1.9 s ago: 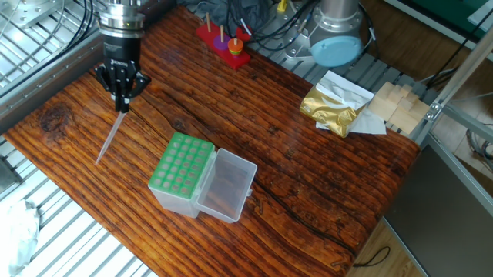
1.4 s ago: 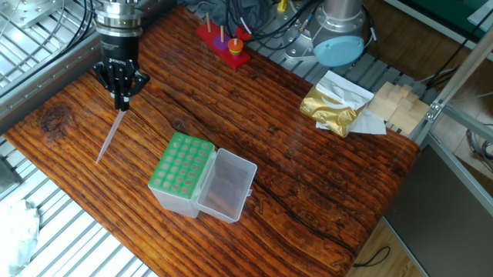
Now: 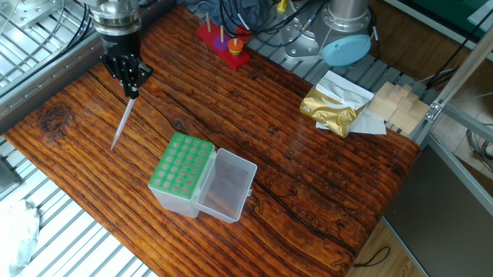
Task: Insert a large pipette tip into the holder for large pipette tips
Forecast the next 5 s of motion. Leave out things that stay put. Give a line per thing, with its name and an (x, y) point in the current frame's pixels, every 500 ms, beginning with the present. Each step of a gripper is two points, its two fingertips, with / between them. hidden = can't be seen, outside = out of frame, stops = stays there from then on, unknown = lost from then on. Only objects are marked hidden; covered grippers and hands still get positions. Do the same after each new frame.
large translucent pipette tip: (124, 120) (116, 113) (112, 112) (108, 113) (100, 110) (95, 108) (91, 104) (88, 97) (88, 78) (95, 57) (97, 50)
gripper: (133, 98)/(132, 98) (127, 91)/(127, 91) (123, 89)/(123, 89) (121, 91)/(120, 90) (111, 89)/(111, 89) (108, 87)/(108, 87) (106, 84)/(105, 84) (102, 75)/(102, 75) (103, 53)/(103, 52) (109, 32)/(109, 32) (113, 25)/(112, 25)

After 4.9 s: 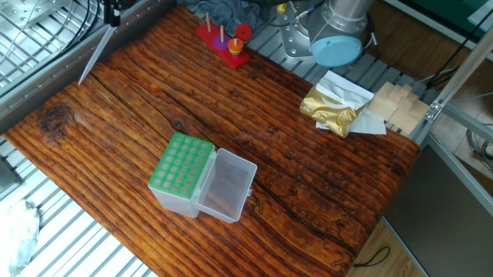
large translucent pipette tip: (98, 51) (94, 49) (94, 50) (99, 55) (103, 62) (110, 77) (121, 96) (129, 105) (127, 100) (122, 101) (122, 101)
gripper: (112, 25)/(111, 25) (109, 23)/(109, 23) (103, 21)/(102, 21) (107, 26)/(106, 26) (112, 29)/(111, 29) (118, 41)/(118, 40) (131, 60)/(131, 60) (144, 74)/(143, 74) (141, 69)/(141, 69) (138, 69)/(137, 69) (136, 70)/(136, 69)

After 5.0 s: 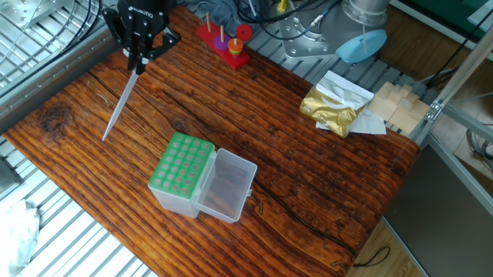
large translucent pipette tip: (122, 101) (121, 85) (120, 74) (119, 56) (120, 64) (114, 67) (105, 71) (99, 74) (104, 82) (113, 94) (125, 109)
gripper: (136, 70)/(136, 69) (135, 61)/(134, 61) (132, 34)/(131, 34) (130, 18)/(130, 18) (132, 26)/(132, 26) (129, 29)/(129, 29) (120, 31)/(119, 31) (113, 35)/(113, 35) (119, 38)/(118, 38) (120, 51)/(120, 50) (128, 74)/(128, 74)

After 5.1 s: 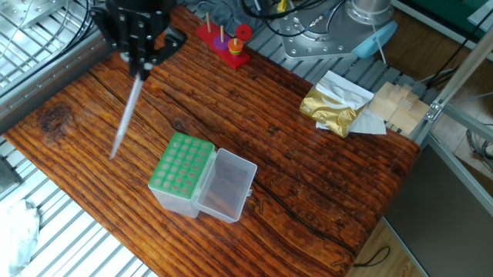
large translucent pipette tip: (127, 112) (145, 96) (130, 85) (123, 74) (133, 62) (140, 62) (144, 70) (149, 78) (156, 80) (159, 89) (161, 86)
gripper: (138, 74)/(138, 73) (151, 58)/(150, 58) (130, 48)/(130, 48) (127, 37)/(126, 37) (136, 23)/(135, 23) (145, 30)/(144, 30) (144, 38)/(144, 38) (149, 43)/(148, 43) (157, 43)/(156, 43) (159, 51)/(159, 51) (150, 59)/(149, 59)

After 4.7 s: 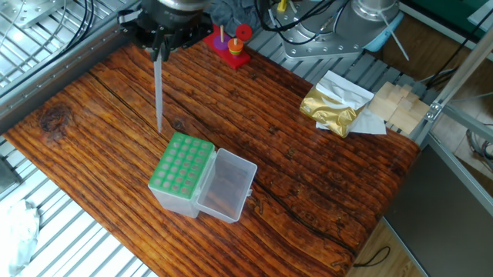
large translucent pipette tip: (159, 92) (162, 83) (165, 75) (169, 68) (173, 70) (177, 71) (176, 75) (170, 77) (148, 79) (129, 100) (114, 116)
gripper: (158, 53)/(158, 53) (150, 60)/(150, 60) (162, 52)/(161, 52) (167, 42)/(167, 42) (176, 45)/(175, 45) (176, 47)/(175, 47) (178, 52)/(177, 52) (176, 56)/(175, 56) (157, 53)/(157, 53) (135, 68)/(134, 69) (113, 85)/(113, 85)

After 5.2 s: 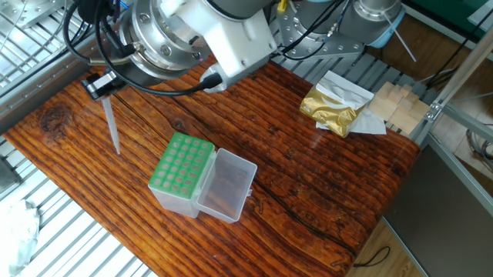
large translucent pipette tip: (110, 120) (111, 126) (116, 132) (118, 132) (99, 127) (106, 126) (120, 126) (128, 126) (139, 133) (149, 137) (151, 141)
gripper: (108, 88)/(108, 89) (106, 94)/(105, 94) (111, 97)/(110, 97) (115, 99)/(114, 99) (93, 95)/(92, 96) (102, 92)/(101, 92) (120, 93)/(120, 93) (119, 91)/(118, 91) (130, 101)/(129, 101) (137, 104)/(136, 105) (145, 111)/(145, 112)

